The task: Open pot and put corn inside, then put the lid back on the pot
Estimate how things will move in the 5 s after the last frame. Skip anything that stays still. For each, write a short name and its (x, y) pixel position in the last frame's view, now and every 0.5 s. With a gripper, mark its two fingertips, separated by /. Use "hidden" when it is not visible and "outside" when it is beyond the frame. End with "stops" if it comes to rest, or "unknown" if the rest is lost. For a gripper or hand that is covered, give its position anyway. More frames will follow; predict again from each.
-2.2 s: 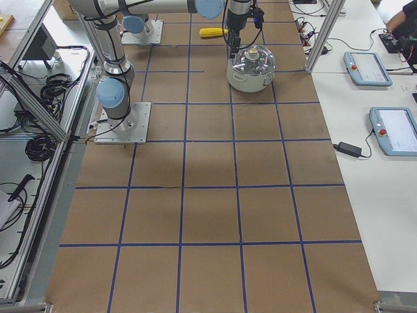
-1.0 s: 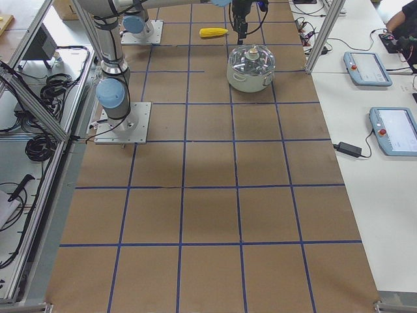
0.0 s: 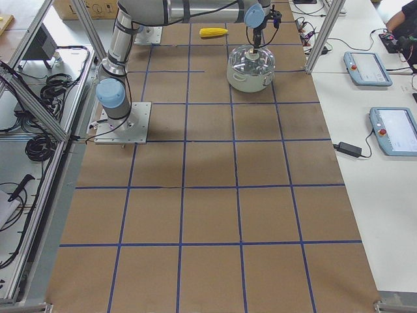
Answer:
glass pot lid: (251, 59) (251, 59) (251, 59) (251, 58) (251, 55) (250, 52) (248, 49) (243, 47) (239, 47) (239, 50) (238, 53)
robot's left gripper: outside outside outside outside outside outside outside/(216, 1) (212, 13)/(212, 21) (209, 24)/(210, 32) (211, 27)/(211, 34) (211, 28)/(212, 34)
robot's right gripper: (255, 42)/(255, 53) (254, 45)/(254, 56) (254, 47)/(254, 57) (254, 50)/(254, 57) (254, 49)/(254, 55) (254, 44)/(253, 50) (252, 38)/(251, 44) (248, 35)/(247, 41) (242, 35)/(242, 42) (243, 40)/(242, 47) (241, 41)/(241, 49)

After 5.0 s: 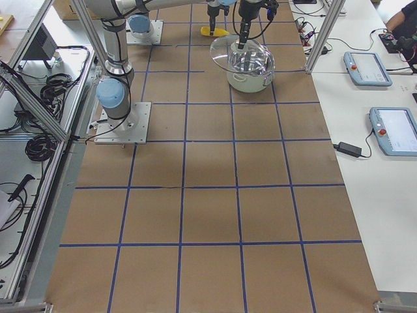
yellow corn cob: (214, 32) (220, 27) (228, 24) (244, 25) (248, 37) (251, 50) (250, 58) (248, 66) stops
robot's left gripper: (212, 28)/(212, 34) (216, 26)/(216, 29) (228, 17)/(229, 21) (238, 23)/(241, 26) (247, 39)/(251, 42) (249, 51)/(252, 52) (246, 53)/(251, 57) (244, 47)/(255, 54) (243, 27)/(251, 35) outside/(235, 8) outside
robot's right gripper: (241, 41)/(241, 49) (241, 41)/(240, 48) (241, 41)/(240, 48) (241, 40)/(240, 48) (241, 40)/(240, 48) (241, 41)/(240, 48) (240, 41)/(239, 48) (240, 41)/(239, 48) (240, 41)/(239, 48) (240, 41)/(239, 48) (242, 33)/(241, 40)

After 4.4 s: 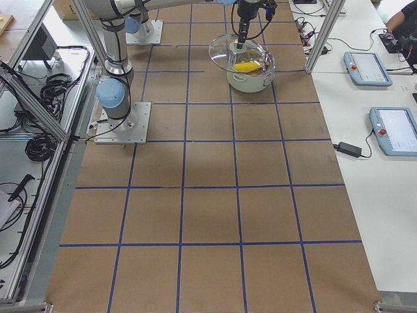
glass pot lid: (237, 53) (240, 47) (243, 46) (248, 52) (251, 58) stops
robot's left gripper: (237, 6)/(241, 15) outside outside stops
robot's right gripper: (240, 41)/(239, 48) (241, 36)/(240, 43) (246, 35)/(246, 41) (253, 45)/(253, 51) (253, 49)/(254, 55) stops

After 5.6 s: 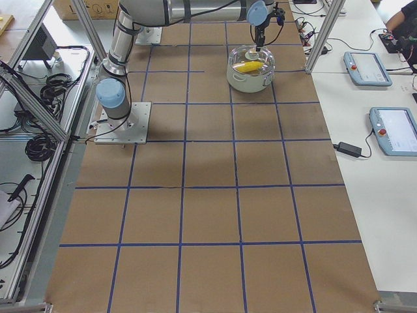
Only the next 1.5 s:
robot's right gripper: (256, 44)/(258, 52) (255, 36)/(257, 48) (240, 45)/(241, 58) (240, 45)/(241, 58)

